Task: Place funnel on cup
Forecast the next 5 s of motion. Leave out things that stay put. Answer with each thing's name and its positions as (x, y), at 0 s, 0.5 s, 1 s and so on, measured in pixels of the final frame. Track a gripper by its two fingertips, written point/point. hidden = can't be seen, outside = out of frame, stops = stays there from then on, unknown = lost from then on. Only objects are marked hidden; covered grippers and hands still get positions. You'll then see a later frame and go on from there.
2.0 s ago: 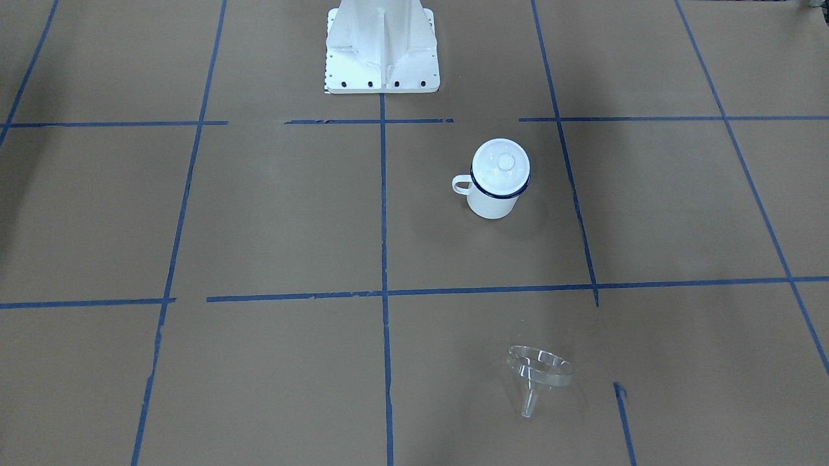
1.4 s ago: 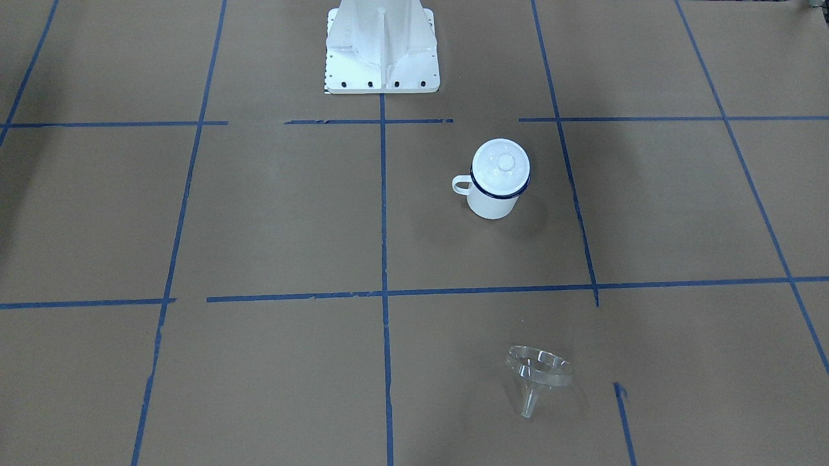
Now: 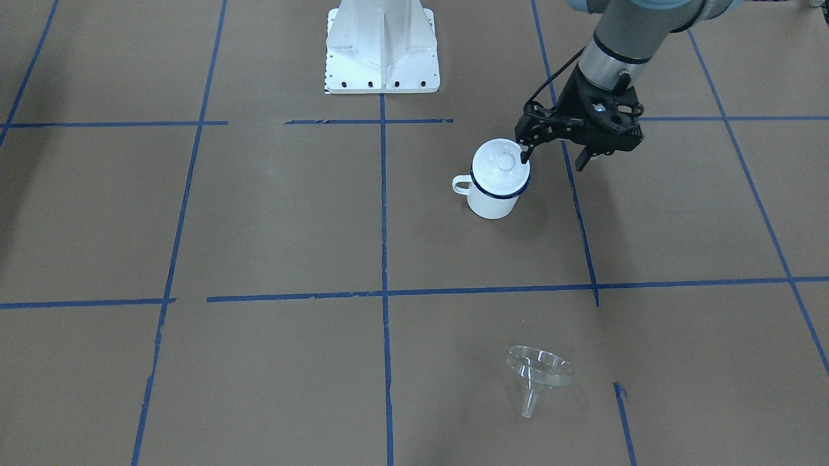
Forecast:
white round lid: (500, 166) (500, 166) (500, 166) (500, 166) (498, 167) (509, 163) (537, 152) (560, 146) (556, 161) (551, 176) (550, 179)
robot's left gripper: (579, 170)/(529, 163) (539, 164)/(494, 162) (526, 165)/(486, 164) (521, 163)/(483, 162) (513, 164)/(489, 164) (512, 159)/(495, 158) (549, 127)/(530, 124) (576, 140)/(559, 138) (565, 163)/(549, 163) (563, 170)/(548, 169) (562, 169)/(542, 169)

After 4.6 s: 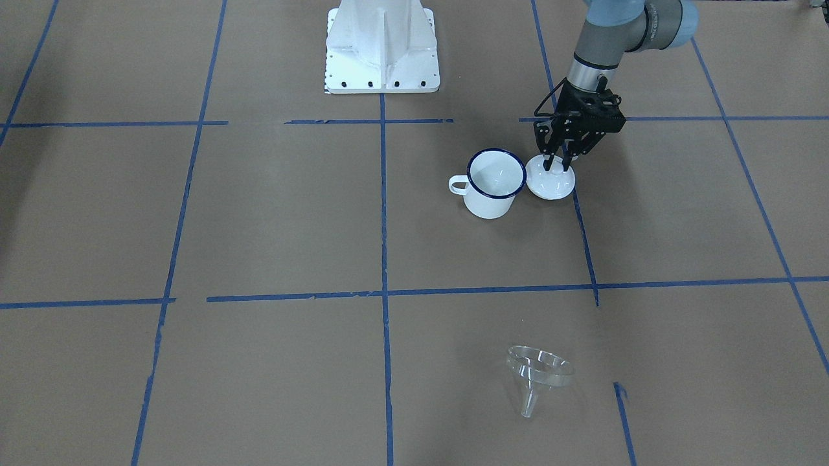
clear funnel: (538, 374) (538, 374) (538, 374) (538, 374) (538, 374) (538, 374) (538, 374) (545, 373) (535, 335) (524, 263) (533, 185)
robot's left gripper: (562, 170)/(547, 170) (566, 168)/(538, 167) (571, 165)/(531, 162) (541, 209)/(514, 216) (531, 288)/(517, 310) (539, 338)/(529, 362) (549, 368)/(544, 386) (549, 384)/(548, 388) (530, 365)/(529, 366) (512, 239)/(511, 240) (524, 146)/(522, 147)

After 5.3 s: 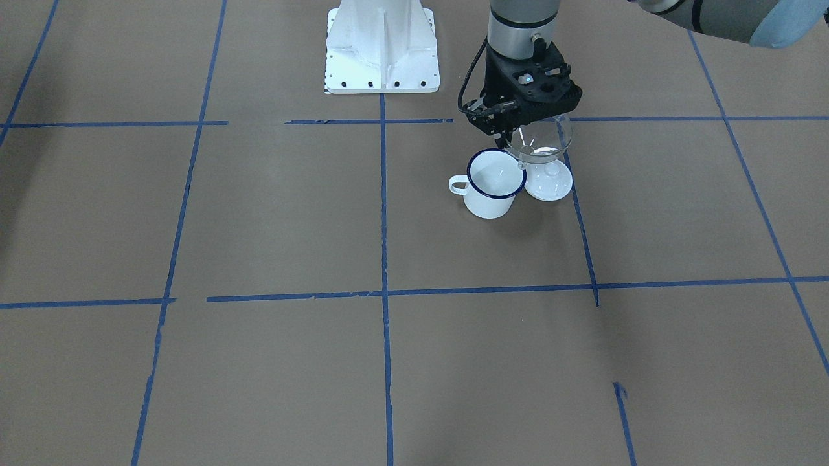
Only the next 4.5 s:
clear funnel: (538, 140) (521, 153) (504, 167) stops
robot's left gripper: (504, 147)/(502, 148) (484, 168)/(482, 169) (475, 176)/(473, 176) (473, 176)/(470, 176) (493, 171)/(461, 173) (631, 204)/(581, 195) outside/(784, 181) outside outside outside

